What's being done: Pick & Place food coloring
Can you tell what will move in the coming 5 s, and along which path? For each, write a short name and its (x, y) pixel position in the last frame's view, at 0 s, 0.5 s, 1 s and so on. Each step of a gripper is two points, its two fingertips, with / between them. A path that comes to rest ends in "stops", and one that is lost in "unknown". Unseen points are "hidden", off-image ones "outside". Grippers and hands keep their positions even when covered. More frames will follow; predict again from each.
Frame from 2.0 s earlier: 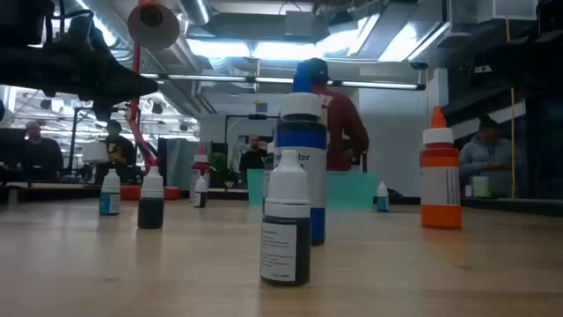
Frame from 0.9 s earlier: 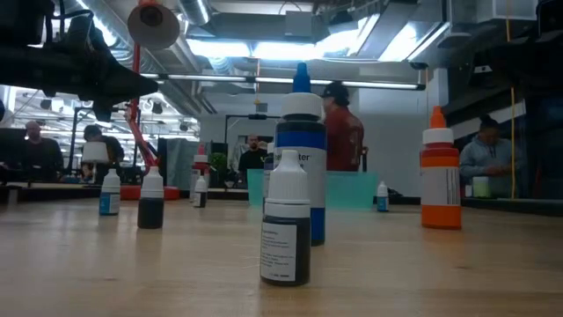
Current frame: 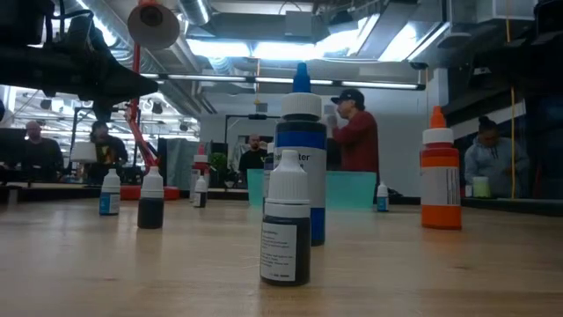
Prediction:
robot's left gripper: (159, 90)/(159, 89) (159, 90)/(159, 89) (159, 90)/(159, 89) (160, 71)/(160, 69) (183, 38)/(183, 36) (206, 48)/(207, 43) (213, 89)/(220, 79) (201, 126)/(206, 120) (193, 157)/(193, 154) (196, 171)/(196, 168) (195, 178)/(195, 178)
robot's right gripper: (487, 51)/(483, 52) (465, 62)/(462, 63) (465, 59)/(462, 60) (465, 42)/(462, 44) (469, 15)/(466, 18) outside (451, 8)/(447, 18) (428, 30)/(426, 40) (422, 29)/(422, 40) (422, 32)/(422, 43) (423, 34)/(423, 45)

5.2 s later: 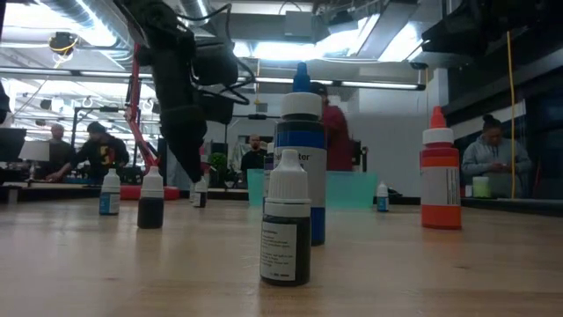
robot's left gripper: (197, 183)/(197, 181) (201, 197)/(201, 197) (200, 198)/(201, 198) (199, 193)/(200, 193) (198, 194)/(198, 194) (205, 186)/(205, 185) (273, 85)/(274, 83) (286, 120)/(288, 119) (276, 167)/(278, 167) (270, 180)/(271, 179) (270, 188)/(271, 188)

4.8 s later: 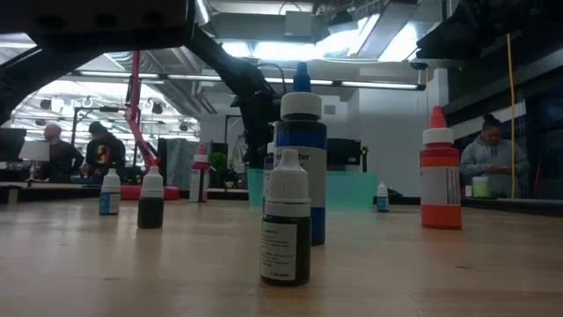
robot's left gripper: (270, 188)/(271, 188) (269, 188)/(271, 188) (268, 187)/(271, 188) (268, 153)/(271, 154) (239, 80)/(240, 75) (170, 70)/(170, 60) (114, 138)/(112, 126) (107, 173)/(102, 168) (120, 188)/(115, 183) (111, 192)/(107, 190) (108, 192)/(107, 191)

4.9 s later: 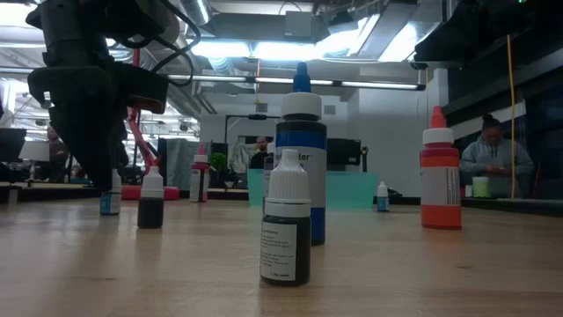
small dropper bottle with blue label: (111, 193) (120, 193) (126, 193) (126, 193) (125, 193) (129, 192) (183, 141) (234, 93) hidden hidden hidden
robot's left gripper: (108, 192)/(106, 191) (107, 192)/(104, 190) (124, 189)/(120, 184) (134, 187)/(130, 183) (127, 189)/(123, 186) (129, 188)/(126, 186) (187, 142)/(187, 141) (235, 73)/(235, 72) (270, 104)/(270, 103) (279, 152)/(280, 151) (273, 171)/(273, 170)
robot's right gripper: (416, 46)/(416, 55) (416, 46)/(416, 55) (416, 46)/(416, 55) (416, 46)/(416, 55) (416, 46)/(416, 55) (416, 46)/(416, 55) (416, 46)/(416, 55) (415, 49)/(414, 58) (410, 61)/(409, 68) stops

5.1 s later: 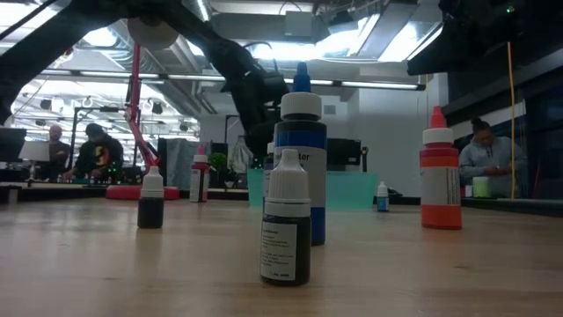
robot's left gripper: (273, 171)/(274, 171) (270, 176)/(270, 176) (269, 186)/(270, 186) (268, 186)/(269, 186) (267, 186)/(269, 186) (265, 186)/(266, 187) (264, 182)/(266, 183) (276, 143)/(278, 142) (278, 14)/(272, 1) outside outside

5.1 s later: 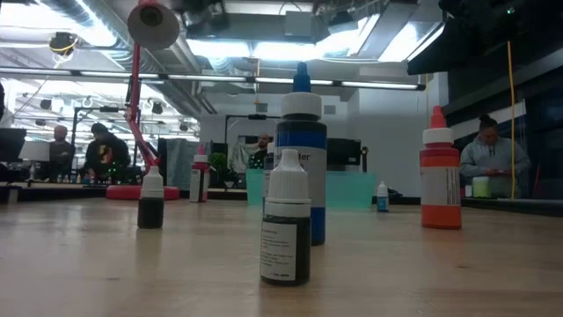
small black dropper bottle with white cap: (151, 198) (151, 198) (151, 198) (151, 198) (151, 198) (150, 198) (209, 108) (245, 56) (249, 65) hidden hidden
robot's left gripper: (199, 11)/outside (178, 101)/(179, 82) (156, 159)/(154, 147) (158, 193)/(155, 193) (156, 198)/(152, 199) (155, 198)/(153, 198) (200, 130)/(201, 127) (253, 41)/(256, 37) (253, 60)/(255, 57) (254, 105)/(254, 104) (265, 144)/(266, 143)

